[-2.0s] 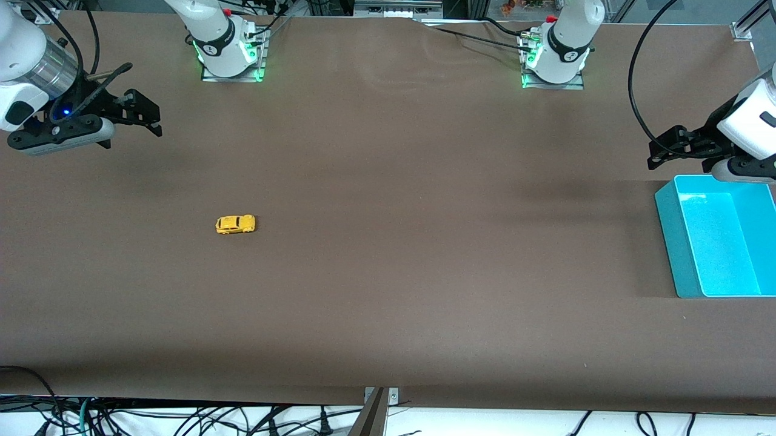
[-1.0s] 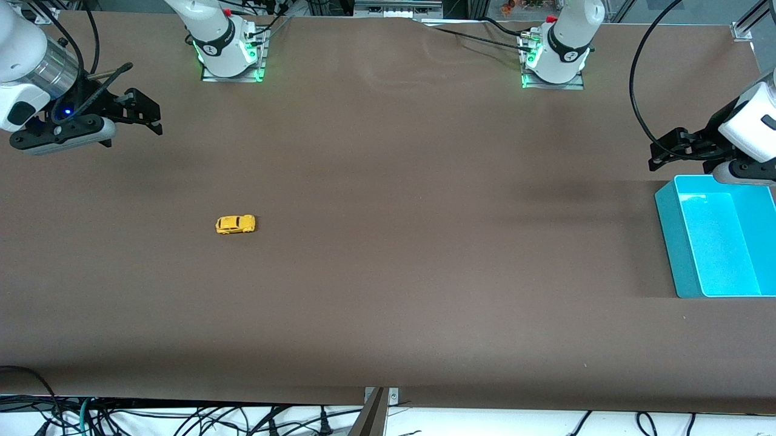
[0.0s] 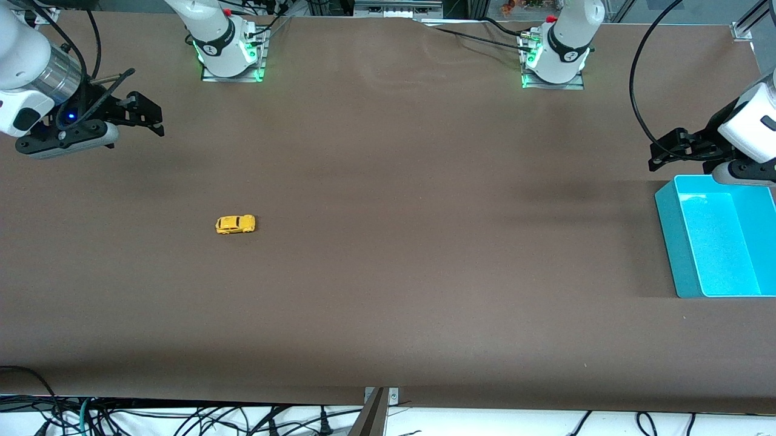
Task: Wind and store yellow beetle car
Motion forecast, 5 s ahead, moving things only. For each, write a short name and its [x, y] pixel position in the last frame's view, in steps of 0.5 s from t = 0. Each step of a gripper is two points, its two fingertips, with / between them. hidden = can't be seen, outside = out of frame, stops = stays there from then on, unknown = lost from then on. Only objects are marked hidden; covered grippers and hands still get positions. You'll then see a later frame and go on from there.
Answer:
robot's left gripper: [653, 166]/[702, 169] [653, 166]/[702, 169] [652, 166]/[701, 169] [651, 166]/[701, 169] [649, 167]/[698, 170] [640, 167]/[686, 180] [636, 166]/[671, 198] [633, 169]/[664, 203] [635, 172]/[663, 207] stops
robot's right gripper: [114, 144]/[160, 132] [112, 144]/[159, 133] [112, 144]/[158, 133] [133, 155]/[175, 139] [185, 203]/[209, 171] [215, 230]/[223, 198] [228, 237]/[233, 207] [226, 237]/[230, 211] [228, 233]/[230, 219] stops

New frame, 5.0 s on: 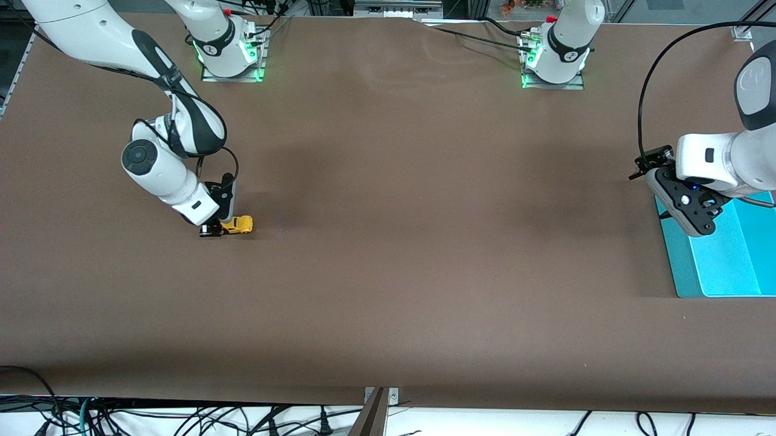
yellow beetle toy car: [234, 224] [209, 228] [184, 229] [169, 230] [171, 230] [204, 229] [319, 231] [414, 233] [510, 234] [523, 234] [529, 234]
robot's left gripper: [634, 177]/[662, 213] [626, 175]/[651, 210] [623, 172]/[647, 207] [622, 167]/[645, 202] [612, 168]/[631, 204] [611, 173]/[624, 210] [605, 178]/[615, 216] [592, 178]/[598, 213] [570, 182]/[576, 215] [544, 190]/[549, 222] [535, 206]/[541, 236]
robot's right gripper: [226, 233]/[228, 219] [199, 236]/[201, 222] [173, 238]/[175, 225] [158, 238]/[160, 225] [158, 239]/[161, 224] [162, 247]/[166, 218] [165, 250]/[168, 220] [139, 239]/[152, 205] [121, 213]/[148, 180] [115, 186]/[155, 161] [113, 161]/[158, 148]

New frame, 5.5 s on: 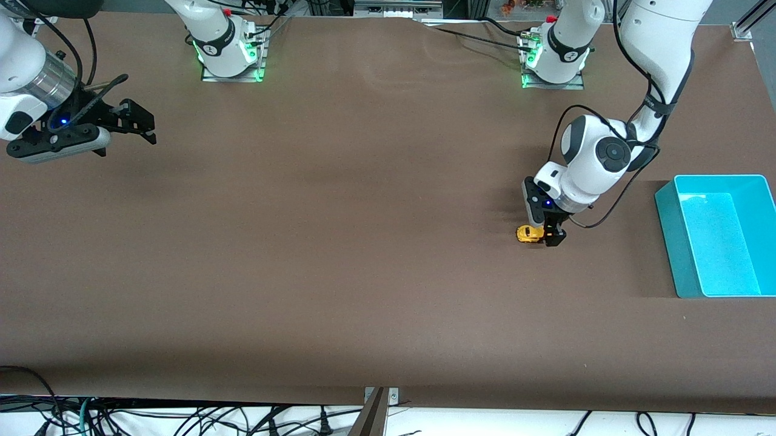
yellow beetle toy car: [536, 234] [537, 234] [550, 232] [631, 206] [714, 194] [703, 210] [695, 218] stops
robot's left gripper: [534, 212]/[541, 241] [534, 222]/[540, 244] [544, 226]/[548, 241] [635, 197]/[640, 214] [718, 185]/[722, 201] [699, 206]/[703, 221] [689, 213]/[693, 228] [686, 208]/[692, 238] [706, 177]/[719, 210] [641, 172]/[667, 194] [600, 156]/[642, 164]
robot's right gripper: [106, 152]/[152, 141] [96, 151]/[142, 141] [90, 150]/[138, 140] stops

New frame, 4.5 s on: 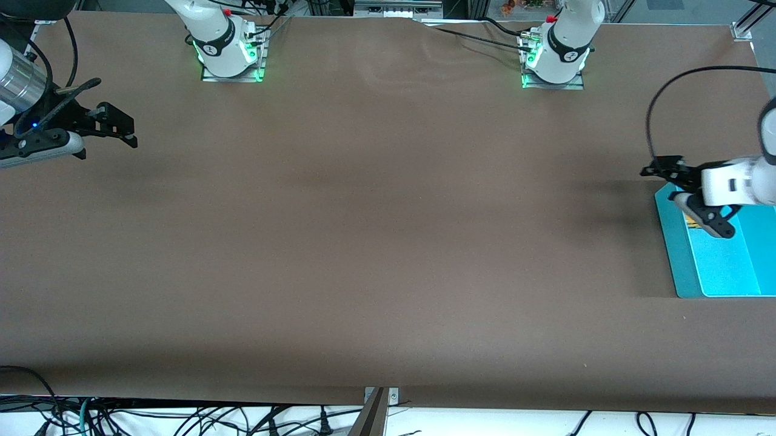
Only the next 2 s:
robot's left gripper: [641, 172]/[668, 194] [600, 156]/[642, 164] [624, 167]/[667, 172] [637, 167]/[681, 170] [642, 168]/[686, 171]

